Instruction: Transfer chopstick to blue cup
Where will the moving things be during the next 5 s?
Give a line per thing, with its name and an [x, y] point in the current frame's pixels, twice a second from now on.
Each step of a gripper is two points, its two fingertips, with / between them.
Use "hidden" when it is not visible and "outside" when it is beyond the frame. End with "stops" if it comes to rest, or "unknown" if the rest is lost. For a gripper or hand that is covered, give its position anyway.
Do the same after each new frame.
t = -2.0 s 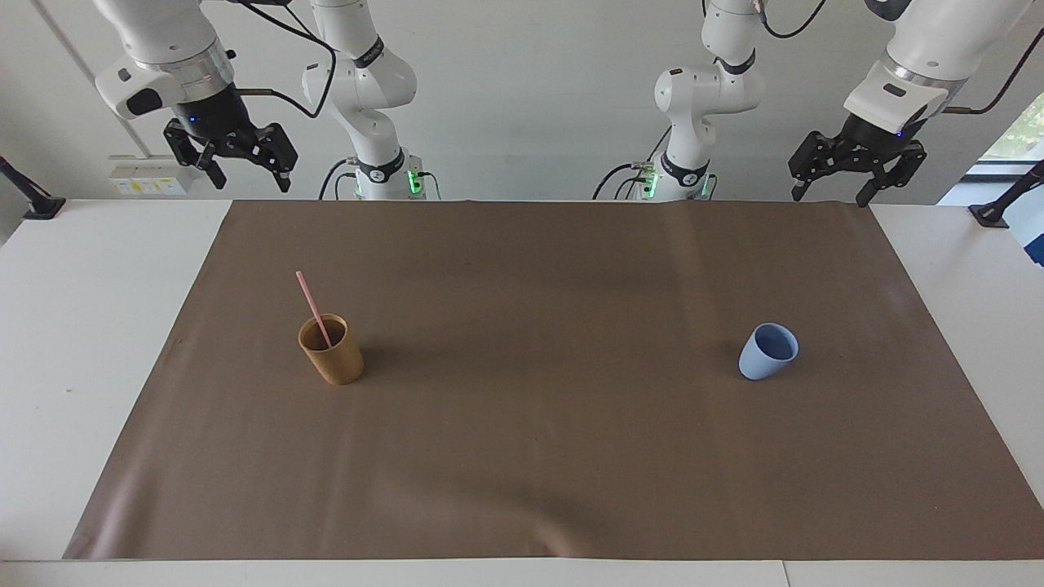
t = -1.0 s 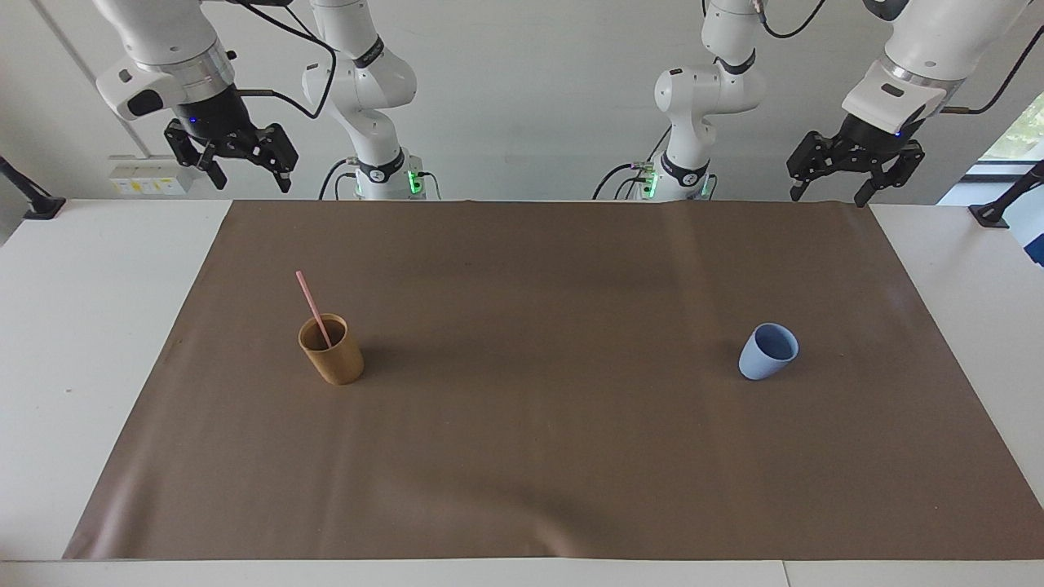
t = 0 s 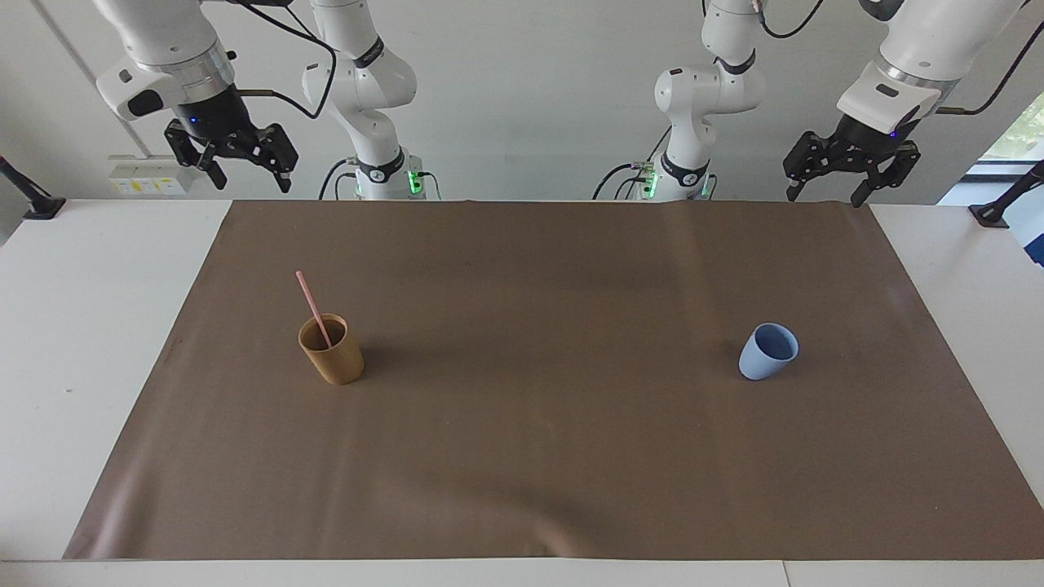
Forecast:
blue cup: [768, 351] [768, 351] [768, 351] [768, 351] [768, 351] [768, 351] [768, 351] [768, 351] [765, 349] [723, 338] [637, 317]
robot's left gripper: [794, 197]/[855, 202] [793, 197]/[854, 202] [792, 197]/[853, 203] [796, 199]/[857, 204] [812, 212]/[873, 216] [808, 285]/[866, 288] [803, 330]/[854, 335] [780, 343]/[822, 348] [786, 351]/[792, 352] [770, 338]/[772, 338] [650, 315]/[653, 315]

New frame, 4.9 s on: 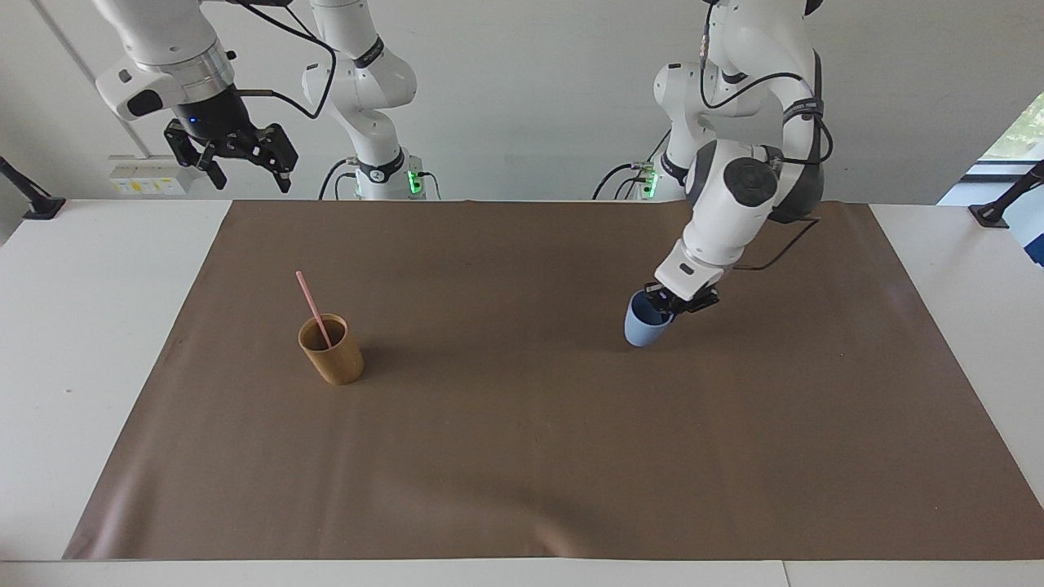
blue cup: [648, 320] [564, 296] [527, 298] stops
robot's left gripper: [666, 320]/[668, 320] [580, 294]/[582, 293] [543, 296]/[545, 296] [530, 299]/[565, 299] [598, 265]/[647, 269] [743, 212]/[802, 219] [777, 199]/[838, 206] [774, 197]/[833, 204] [779, 196]/[838, 200] stops
robot's right gripper: [225, 185]/[285, 188] [225, 185]/[285, 188] [225, 185]/[285, 188] [225, 185]/[285, 188] [225, 185]/[285, 188] [225, 185]/[285, 188] [225, 185]/[285, 188] [225, 185]/[285, 188] [224, 189]/[284, 193] [258, 244]/[314, 240] [274, 289]/[326, 278]

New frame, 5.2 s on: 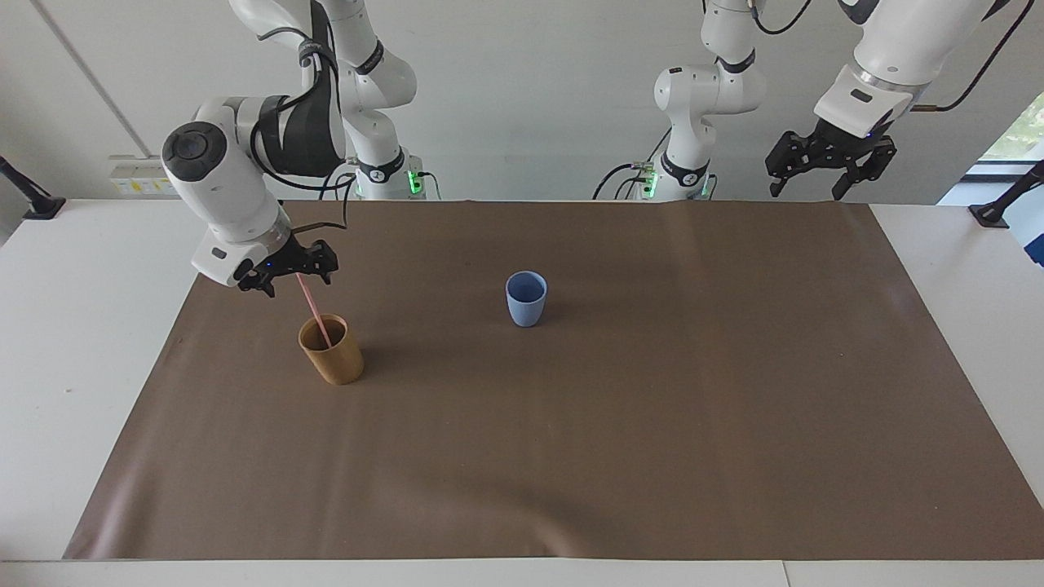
pink chopstick: [321, 323] [321, 323] [321, 323] [320, 324] [317, 322] [324, 287] [334, 240] [431, 214] [489, 197] [522, 224] [526, 242]
robot's right gripper: [275, 292]/[326, 281] [278, 291]/[328, 279] [283, 292]/[322, 283] [297, 290]/[312, 286] [301, 284]/[306, 283] [287, 240]/[292, 239] [317, 192]/[323, 191] [423, 168]/[428, 168] [479, 145]/[484, 145] [527, 178]/[532, 178] [526, 199]/[530, 199]

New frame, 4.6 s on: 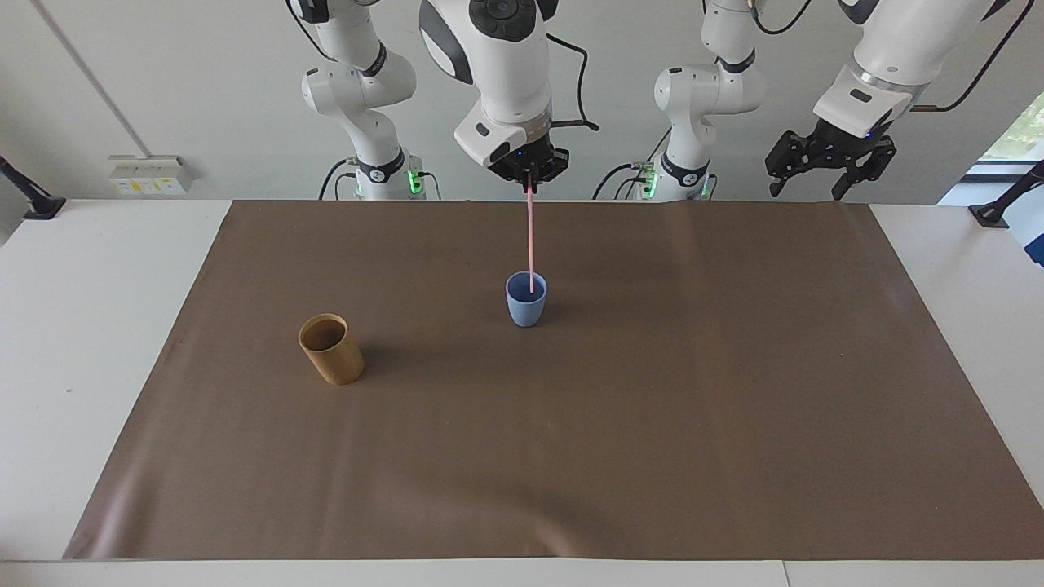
pink chopstick: [530, 235] [524, 245] [524, 254] [527, 266] stops
robot's right gripper: [528, 188]/[533, 188] [524, 201]/[528, 201] [522, 205]/[527, 206] [512, 220]/[536, 222] [466, 242]/[518, 248] [374, 275]/[431, 284] [305, 218]/[366, 229] [289, 180]/[349, 192] [215, 184]/[275, 191] [225, 176]/[285, 181] [234, 159]/[294, 162]

